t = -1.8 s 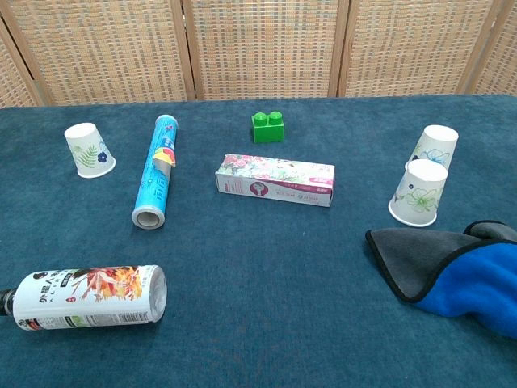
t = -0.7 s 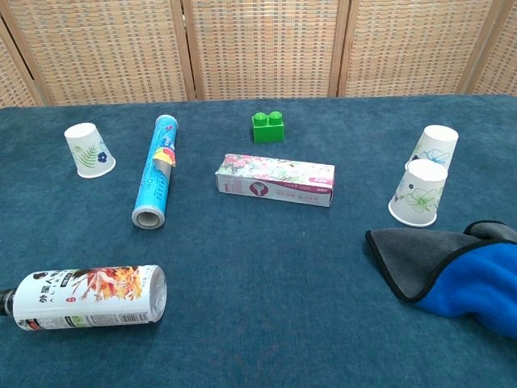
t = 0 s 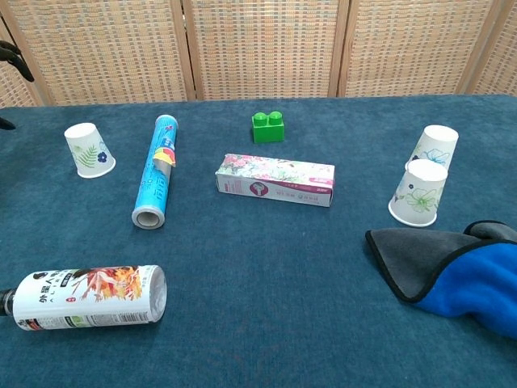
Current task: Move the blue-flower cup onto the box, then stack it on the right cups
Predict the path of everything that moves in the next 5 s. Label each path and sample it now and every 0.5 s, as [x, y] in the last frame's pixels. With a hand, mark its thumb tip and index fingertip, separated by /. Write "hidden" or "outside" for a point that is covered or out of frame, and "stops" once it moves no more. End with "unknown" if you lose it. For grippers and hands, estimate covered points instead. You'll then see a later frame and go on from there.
paper cup with green fern print: [90, 151] [90, 151] [90, 152] [90, 152] [140, 121] [199, 104] [251, 119] [273, 140] [286, 146] stops
left robot hand: [14, 127]/[32, 80] [61, 148]/[76, 108] [73, 152]/[85, 119] [84, 155]/[93, 127] [131, 125]/[143, 92] [189, 108]/[204, 72] [243, 123]/[259, 87] [268, 144]/[282, 109] [281, 147]/[301, 98] [210, 119]/[232, 52] outside

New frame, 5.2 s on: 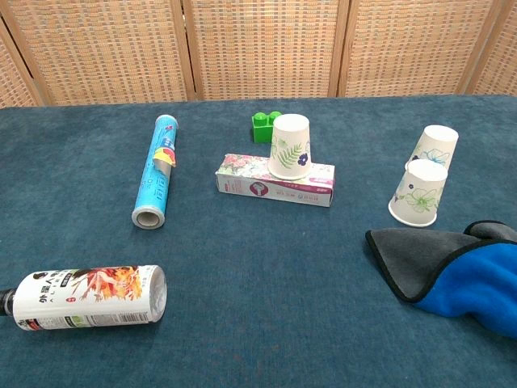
paper cup with green fern print: [290, 147] [290, 147] [290, 147] [290, 147] [290, 147] [293, 144] [307, 130] [394, 123] [442, 130] [437, 144] [433, 148]
right robot hand: outside [434, 151]/[389, 82] [331, 144]/[296, 84] [302, 139]/[276, 91] [309, 153]/[287, 113] [301, 153]/[283, 115] [313, 141]/[294, 101] [401, 133]/[380, 92] [452, 141]/[431, 99] [448, 154]/[427, 116] [444, 158]/[423, 121]

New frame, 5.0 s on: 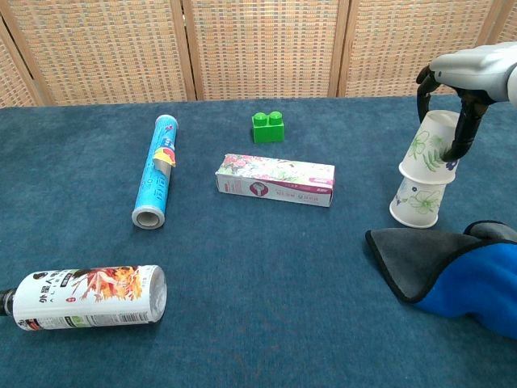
paper cup with green fern print: [433, 148] [425, 179] [422, 189] stops
paper cup with light blue flower print: hidden [432, 153] [432, 153] [432, 153] [432, 153] [432, 152] [431, 151] [431, 131] [449, 103] [459, 124] [448, 139]
right robot hand: [444, 158]/[423, 121] [444, 168]/[418, 125] [447, 132]/[423, 87] [451, 124]/[433, 85] [452, 138]/[437, 100] [447, 148]/[433, 113] [447, 153]/[436, 123] [447, 133]/[436, 101] [470, 104]/[453, 66] [483, 124]/[464, 84] [470, 140]/[452, 102]

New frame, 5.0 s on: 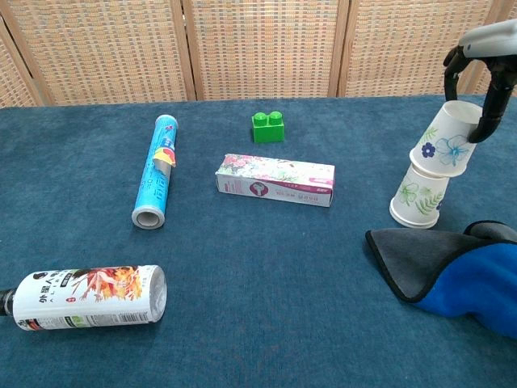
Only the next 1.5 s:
paper cup with light blue flower print: [448, 139] [439, 150] [427, 175] [422, 187]
right robot hand: [470, 140]/[452, 102] [463, 151]/[443, 112] [466, 156]/[438, 109] [481, 157]/[444, 93]

